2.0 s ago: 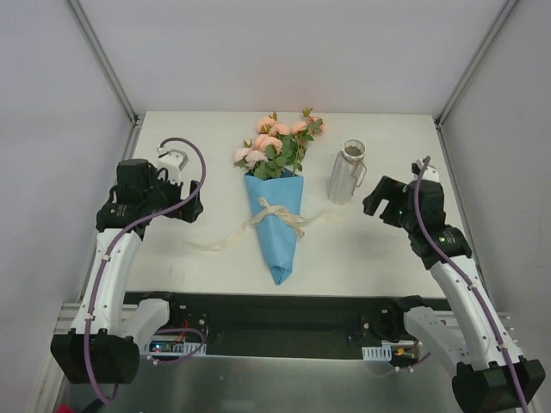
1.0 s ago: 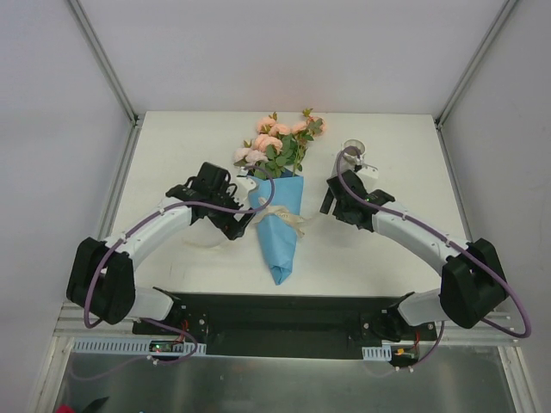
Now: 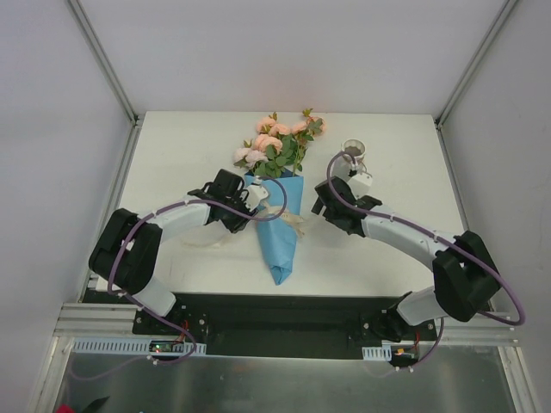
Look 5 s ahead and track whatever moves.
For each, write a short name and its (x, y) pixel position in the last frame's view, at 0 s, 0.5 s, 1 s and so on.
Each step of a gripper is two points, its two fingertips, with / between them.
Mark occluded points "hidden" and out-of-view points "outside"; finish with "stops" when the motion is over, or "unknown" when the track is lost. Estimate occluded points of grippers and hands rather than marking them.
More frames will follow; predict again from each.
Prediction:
robot's left gripper: (239, 220)/(243, 227) (239, 220)/(239, 221) (235, 221)/(236, 222) (220, 208)/(221, 209) (175, 193)/(177, 194) (135, 199)/(150, 202) (161, 189)/(192, 196) (171, 196)/(200, 202) stops
robot's right gripper: (321, 207)/(347, 220) (309, 217)/(328, 227) (307, 218)/(309, 220) (323, 214)/(323, 214) (377, 218)/(377, 218) (394, 211)/(412, 224) (297, 228)/(326, 213) (269, 273)/(281, 243) (270, 268)/(279, 240) (263, 245)/(279, 221) (268, 233)/(294, 213)

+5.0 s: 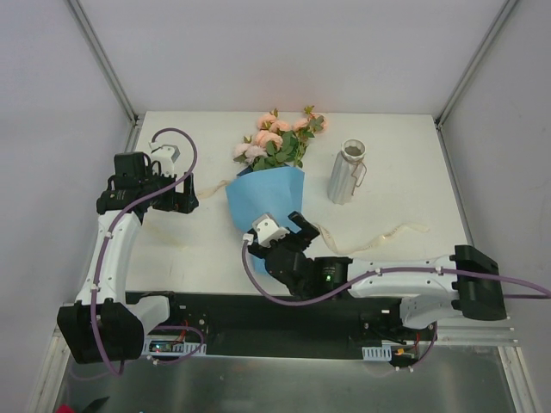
blue wrapping paper: (267, 214) (267, 215) (267, 215) (280, 218) (291, 221) (296, 224) (298, 225) (302, 225) (308, 225) (310, 227) (305, 235)
robot's left gripper: (168, 196)/(197, 202) (169, 195)/(198, 201) (168, 195)/(197, 201) (192, 182)/(219, 195) (237, 199)/(256, 212) (248, 200)/(262, 211) (251, 205)/(260, 213) (256, 206)/(256, 206) (269, 205)/(269, 206) (260, 248)/(260, 250) (241, 274)/(237, 287)
robot's right gripper: (271, 233)/(297, 213) (256, 244)/(277, 221) (261, 216)/(279, 196) (300, 211)/(331, 201) (322, 208)/(360, 211) (343, 167)/(383, 179) (341, 159)/(378, 159) (324, 160)/(358, 155) (333, 149)/(368, 145) (308, 205)/(336, 198) (282, 234)/(308, 223)

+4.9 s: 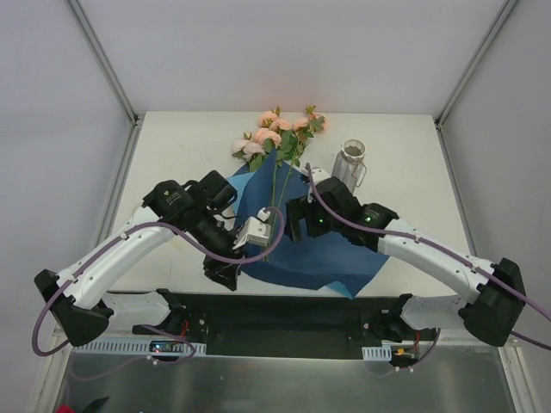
blue wrapping paper: (306, 232) (303, 257) (292, 264) (277, 266) stops
peach rose stem: (294, 164) (294, 164) (294, 164) (294, 164) (294, 164) (294, 164) (294, 164) (296, 164) (298, 113) (333, 57) (363, 40)
robot's left gripper: (241, 274)/(238, 288) (232, 229)/(232, 245) (194, 145)/(225, 168) (197, 171)/(226, 187) (200, 190)/(226, 205) (197, 193)/(223, 209) stops
robot's right gripper: (285, 231)/(311, 221) (271, 282)/(293, 261) (267, 211)/(292, 200) (270, 194)/(282, 190) (279, 183)/(291, 180) (284, 185)/(295, 183) (284, 183)/(291, 183) (293, 183)/(293, 183) (298, 150)/(298, 149) (322, 83)/(323, 83) (371, 36)/(371, 36)

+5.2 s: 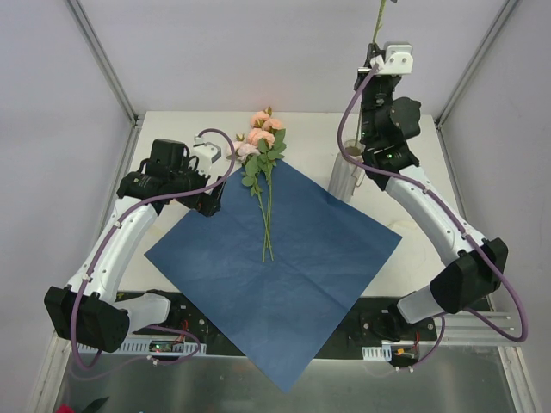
peach rose stem: (375, 39) (370, 62) (379, 87) (395, 90) stops
peach rose stem: (265, 173) (265, 173) (265, 173) (265, 173) (265, 173) (265, 173) (265, 173) (266, 167) (276, 149) (304, 65) (341, 54)
pale pink rose stem: (252, 184) (252, 184) (252, 184) (252, 184) (252, 184) (252, 184) (251, 185) (247, 189) (242, 192) stops
robot's right gripper: (373, 44)/(374, 44) (368, 73)/(368, 73) (360, 96)/(386, 98) (324, 125)/(353, 122) (269, 167)/(286, 159) (271, 191)/(284, 186) (270, 193)/(278, 190) (276, 191)/(276, 191) (289, 172)/(289, 172) (311, 87)/(311, 87) (350, 75)/(351, 75)

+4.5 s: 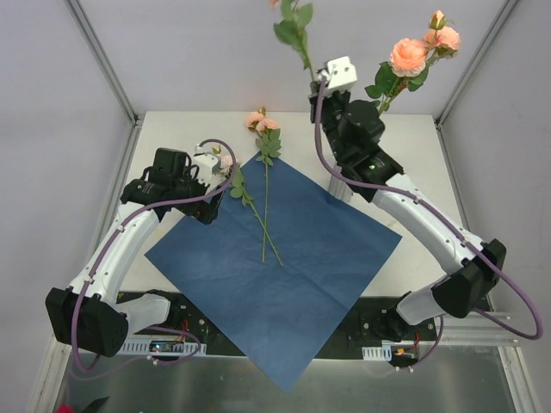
peach rose stem: (306, 59) (344, 53) (341, 69) (337, 84) (333, 126) stops
pale pink rose stem: (242, 192) (242, 192) (242, 192) (242, 192) (242, 192) (242, 192) (242, 192) (241, 190) (236, 163) (255, 110) (325, 58)
robot's left gripper: (189, 198)/(216, 214) (190, 198)/(217, 215) (191, 197)/(217, 214) (191, 196)/(217, 214) (190, 196)/(216, 213) (177, 195)/(206, 210) (173, 198)/(203, 211) (175, 198)/(203, 211) (166, 196)/(196, 206) (161, 189)/(193, 198) (166, 192)/(196, 200)
robot's right gripper: (315, 82)/(315, 82) (351, 76)/(351, 76) (360, 74)/(360, 74) (346, 103)/(355, 103) (312, 116)/(335, 114) (245, 177)/(262, 166) (242, 204)/(256, 195) (247, 204)/(254, 199) (249, 193)/(249, 193) (250, 122)/(251, 122) (323, 92)/(324, 91)

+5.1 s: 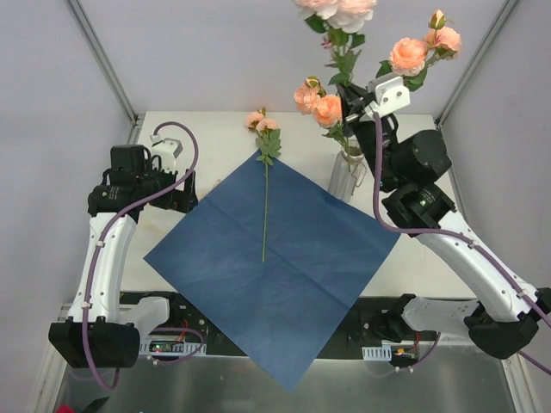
pale pink rose stem: (343, 52) (350, 56) (358, 60) (356, 77) (352, 97) (349, 112) stops
peach rose stem: (265, 165) (265, 165) (265, 165) (265, 165) (265, 165) (265, 165) (265, 165) (265, 165) (263, 167) (245, 113) (305, 54)
robot's right gripper: (341, 80)/(342, 79) (367, 53)/(368, 53) (360, 67)/(360, 67) (351, 100)/(381, 100) (280, 116)/(319, 103) (243, 169)/(266, 153) (258, 174)/(278, 165) (260, 189)/(275, 184) (268, 188)/(269, 187) (261, 153)/(261, 153) (309, 57)/(309, 57)

